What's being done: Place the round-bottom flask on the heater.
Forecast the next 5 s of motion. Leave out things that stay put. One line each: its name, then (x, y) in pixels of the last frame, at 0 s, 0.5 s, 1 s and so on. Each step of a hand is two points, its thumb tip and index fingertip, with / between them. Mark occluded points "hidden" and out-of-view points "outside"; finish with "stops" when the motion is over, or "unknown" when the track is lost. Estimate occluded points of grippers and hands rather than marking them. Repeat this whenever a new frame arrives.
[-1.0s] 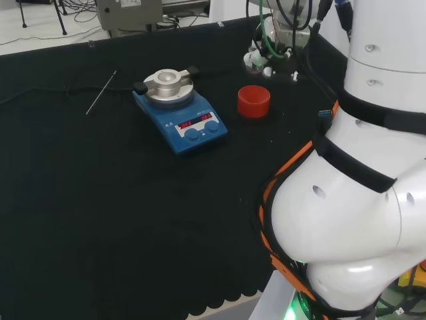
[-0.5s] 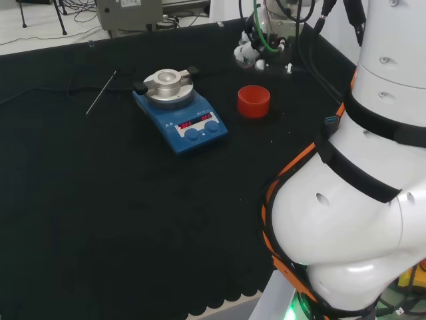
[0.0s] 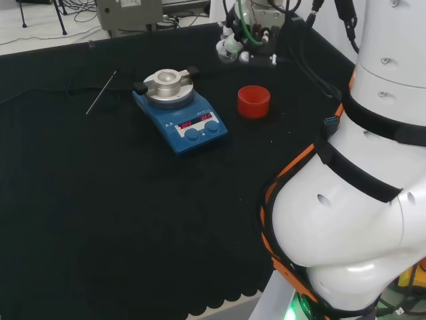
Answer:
round-bottom glass flask: (227, 52) (203, 47) (181, 53) (171, 61) (168, 67) stops
white and black robot hand: (230, 47)/(221, 47) (206, 40)/(198, 41) (184, 45)/(176, 47) (173, 53)/(165, 55) (171, 58)/(163, 61) (171, 61)/(164, 63) (172, 63)/(164, 66) (171, 61)/(164, 64) stops

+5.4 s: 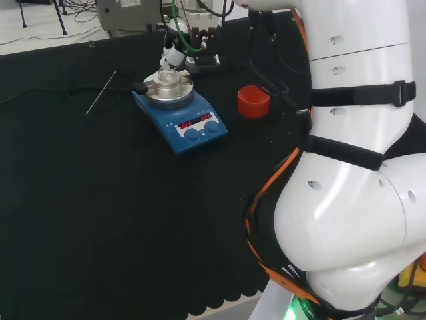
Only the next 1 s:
robot's hand: (164, 62) (164, 60) (158, 54)

